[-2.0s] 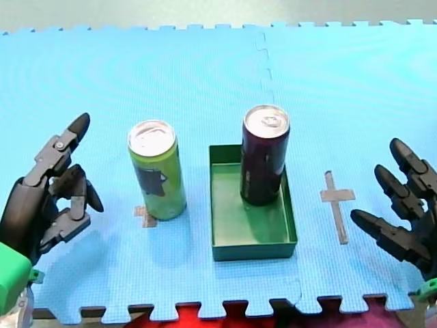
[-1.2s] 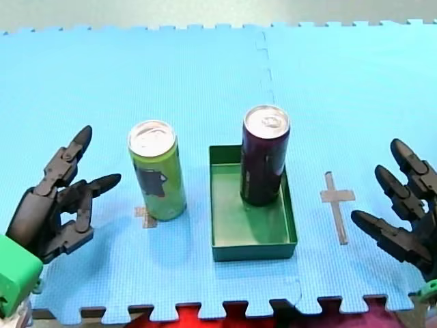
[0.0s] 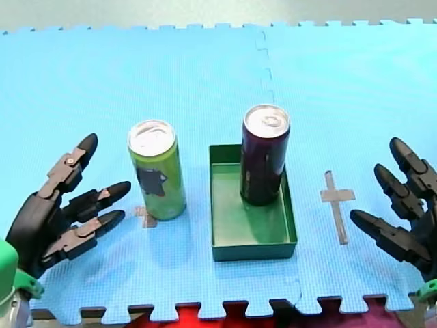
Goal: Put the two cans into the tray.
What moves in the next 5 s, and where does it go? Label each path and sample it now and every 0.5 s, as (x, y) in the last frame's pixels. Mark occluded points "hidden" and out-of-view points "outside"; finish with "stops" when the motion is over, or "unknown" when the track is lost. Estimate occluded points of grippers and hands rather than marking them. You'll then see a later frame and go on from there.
robot's left hand: (116, 202) (121, 206) (122, 209) (122, 221) (116, 207) (119, 206) (114, 203) (113, 200) (111, 195) (108, 190) (117, 185)

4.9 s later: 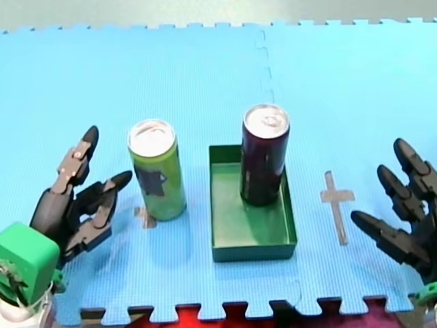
robot's left hand: (116, 185) (108, 197) (84, 185) (81, 182) (91, 171) (119, 177) (114, 180) (113, 180) (117, 183) (119, 184) (120, 186)

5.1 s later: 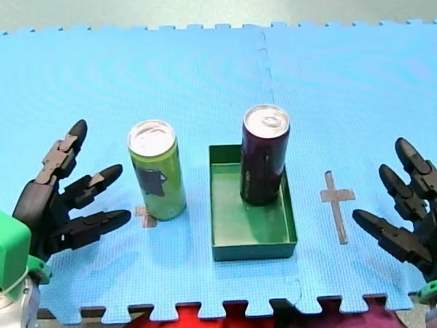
green drink can: (157, 169) (157, 169) (157, 169) (157, 169) (159, 170) (162, 170) (166, 171) (173, 174) (170, 173) stops
robot's left hand: (122, 188) (129, 199) (133, 203) (135, 199) (139, 192) (149, 183) (157, 178) (166, 181) (165, 181) (168, 164) (169, 164)

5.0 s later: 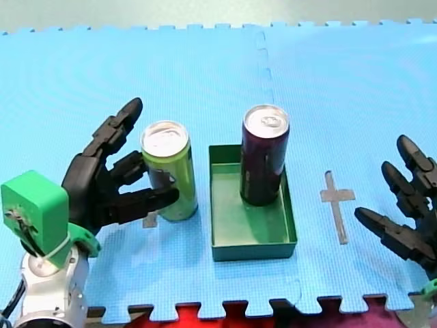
green drink can: (169, 170) (160, 173) (156, 170) (154, 169) (138, 165) (135, 162) (145, 135) (154, 113) (177, 106) (197, 134) (219, 155)
robot's left hand: (170, 164) (164, 169) (156, 166) (155, 166) (144, 166) (140, 166) (154, 136) (162, 118) (183, 109) (206, 138) (230, 156)
robot's right hand: (368, 180) (368, 181) (368, 181) (367, 182) (366, 182) (366, 183) (363, 183) (349, 187) (339, 185) (343, 183) (345, 181)

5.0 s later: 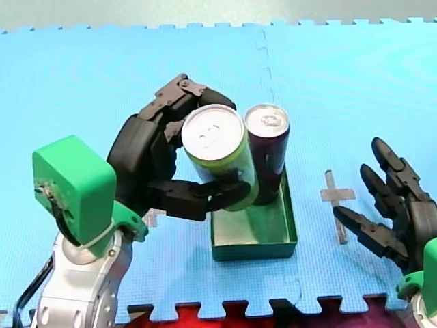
green drink can: (221, 156) (231, 166) (229, 169) (227, 174) (228, 174) (229, 178) (229, 189) (230, 195) stops
robot's left hand: (230, 157) (243, 166) (242, 170) (237, 175) (238, 177) (239, 178) (237, 188) (235, 199) stops

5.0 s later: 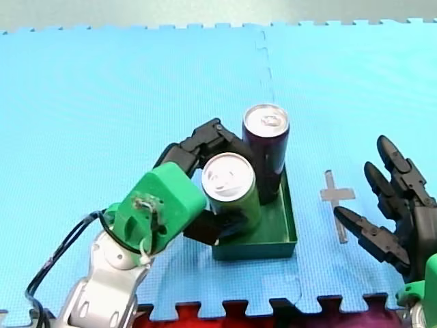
green drink can: (231, 195) (229, 194) (229, 197) (226, 200) (226, 200) (230, 198) (231, 212) (231, 210) (232, 202) (234, 190) (237, 183)
robot's left hand: (236, 197) (234, 196) (233, 201) (231, 203) (231, 204) (232, 202) (220, 197) (220, 195) (222, 192) (218, 168) (231, 179)

